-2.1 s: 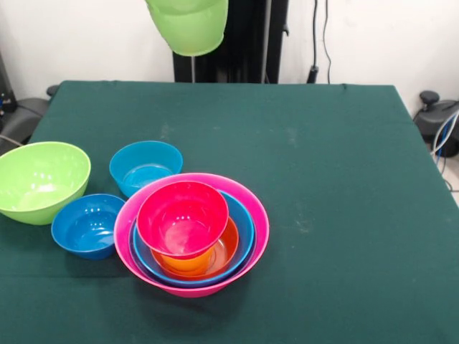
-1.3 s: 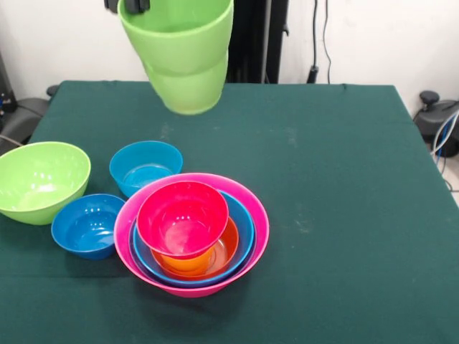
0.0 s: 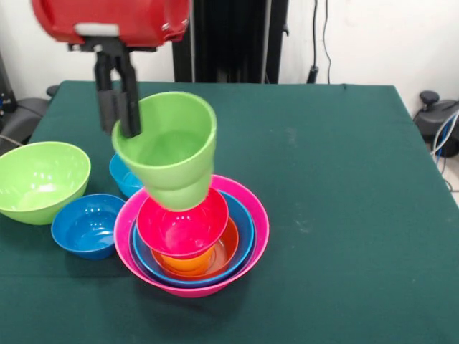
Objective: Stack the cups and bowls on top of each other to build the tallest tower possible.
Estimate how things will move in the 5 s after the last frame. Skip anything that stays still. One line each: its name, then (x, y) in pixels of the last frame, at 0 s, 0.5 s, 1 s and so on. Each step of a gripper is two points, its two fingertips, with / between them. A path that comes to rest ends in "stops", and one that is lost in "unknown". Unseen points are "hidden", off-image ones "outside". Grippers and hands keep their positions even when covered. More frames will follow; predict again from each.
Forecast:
green cup: (168, 148) (110, 169) (108, 174) (153, 170) (182, 172) (180, 186) (175, 198) (179, 205) (185, 206) (189, 205) (188, 205)
gripper: (131, 124)/(131, 124) (66, 147)/(66, 147) (64, 154)/(64, 154) (109, 154)/(109, 154) (144, 158)/(144, 158) (141, 170)/(141, 170) (138, 183)/(138, 183) (142, 193)/(142, 193) (150, 196)/(150, 196) (154, 196)/(154, 196) (154, 196)/(154, 196)

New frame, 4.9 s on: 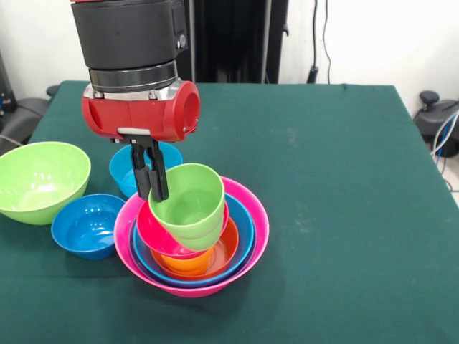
green cup: (189, 205) (187, 206) (179, 205) (158, 201) (154, 199) (164, 200) (186, 204) (195, 209) (189, 214) stops
small pinkish-red bowl: (183, 220) (183, 220) (183, 220) (183, 220) (183, 220) (184, 221) (188, 223) (193, 224) (191, 223) stops
gripper: (154, 196)/(154, 196) (154, 197)/(154, 197) (148, 197)/(148, 197) (127, 194)/(127, 194) (115, 185)/(115, 185) (133, 192)/(133, 192) (159, 196)/(159, 196) (166, 200)/(166, 200) (158, 209)/(158, 209) (156, 209)/(156, 209) (170, 210)/(140, 207)

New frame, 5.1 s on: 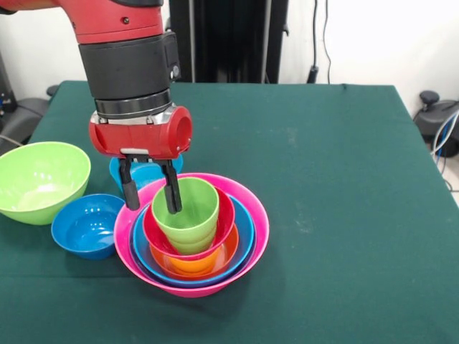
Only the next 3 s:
gripper: (170, 210)/(140, 207) (169, 209)/(139, 207) (162, 193)/(130, 190) (139, 133)/(102, 131) (136, 76)/(97, 75) (152, 48)/(115, 48) (148, 50)/(114, 52)

